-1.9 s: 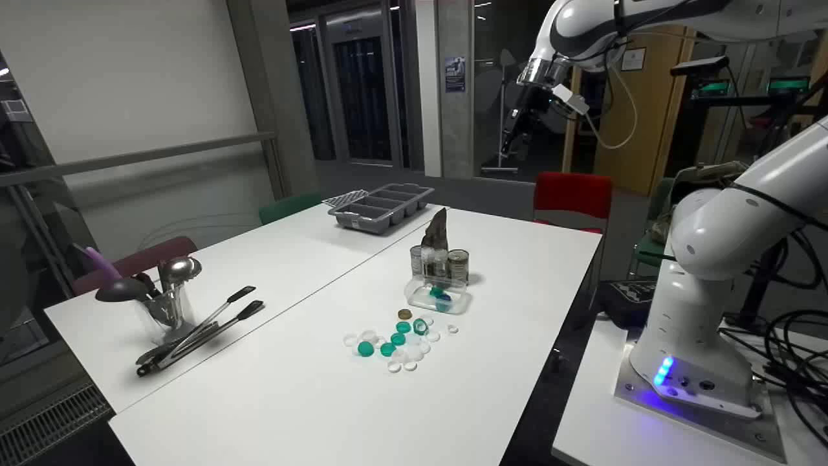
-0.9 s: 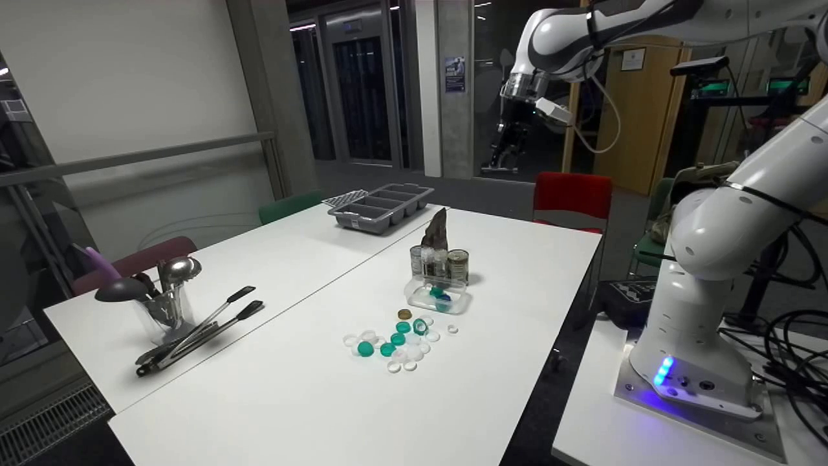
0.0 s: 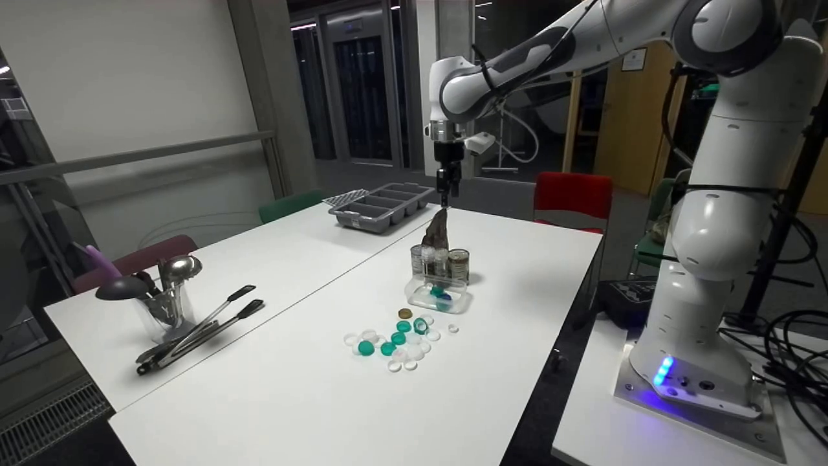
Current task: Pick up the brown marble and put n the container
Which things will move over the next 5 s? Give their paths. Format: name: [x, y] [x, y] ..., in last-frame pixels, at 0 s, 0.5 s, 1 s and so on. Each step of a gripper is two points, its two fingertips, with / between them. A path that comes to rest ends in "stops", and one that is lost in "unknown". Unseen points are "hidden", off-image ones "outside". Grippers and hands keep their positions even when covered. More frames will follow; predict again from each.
gripper: [455, 197]/[445, 208] [455, 196]/[446, 207] [450, 211]/[443, 222] [424, 239]/[422, 250] [409, 251]/[412, 261] [405, 251]/[411, 261] [408, 258]/[417, 269] [389, 269]/[403, 281] [382, 280]/[398, 289] [385, 289]/[401, 293] [389, 296]/[404, 299]

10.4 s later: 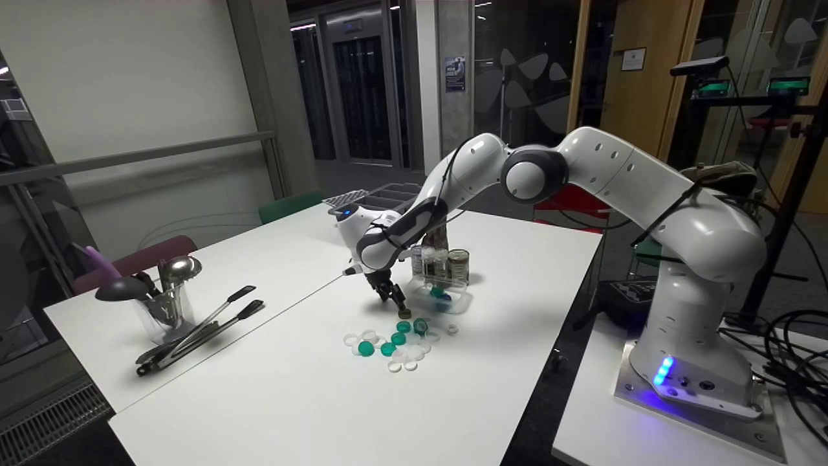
gripper: [387, 299]/[403, 309] [383, 303]/[399, 314] [383, 303]/[398, 314] [385, 301]/[400, 313] [386, 301]/[400, 312] [386, 301]/[400, 312] [391, 306]/[398, 311] [395, 310]/[396, 311] [386, 310]/[386, 310] [385, 299]/[386, 302] [392, 296]/[394, 306]

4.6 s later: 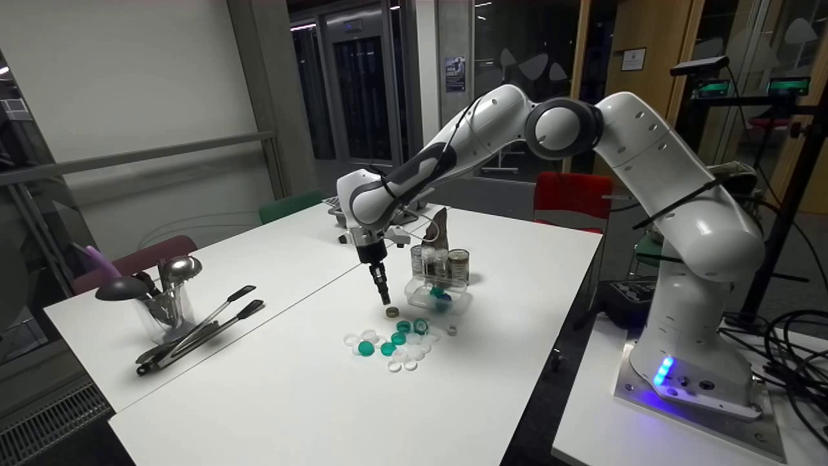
gripper: [386, 299]/[388, 304] [393, 295]/[395, 305] [398, 291]/[397, 303] [398, 290]/[395, 302] [403, 287]/[403, 301] [398, 281]/[404, 295] [383, 281]/[394, 294] [380, 288]/[393, 298] [380, 294]/[393, 304] stops

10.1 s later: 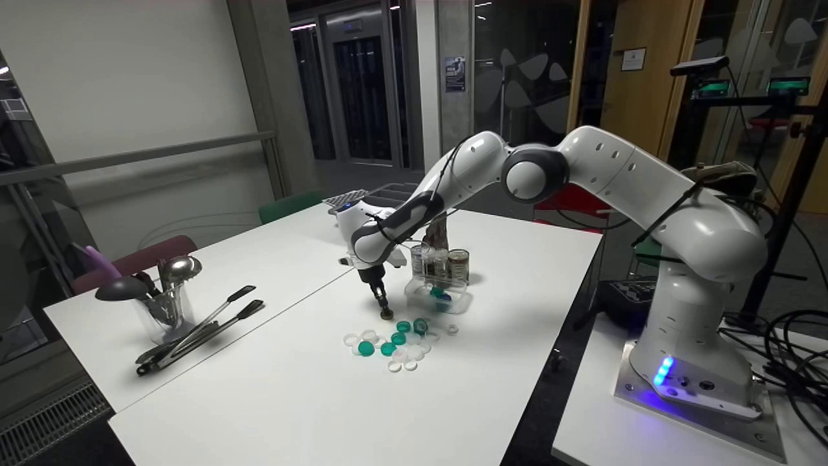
brown flat marble: [387, 315] [388, 313] [386, 312] [394, 299] [419, 292] [436, 288] [440, 283] [431, 290] [422, 298] stops
gripper: [385, 307]/[388, 312] [389, 310]/[389, 310] [387, 310]/[387, 311] [394, 295]/[394, 296] [421, 290]/[421, 290] [440, 286]/[439, 286] [444, 277]/[443, 278] [447, 275]/[446, 276] [447, 274]/[435, 274] [454, 280]/[428, 284] [462, 286]/[439, 302]

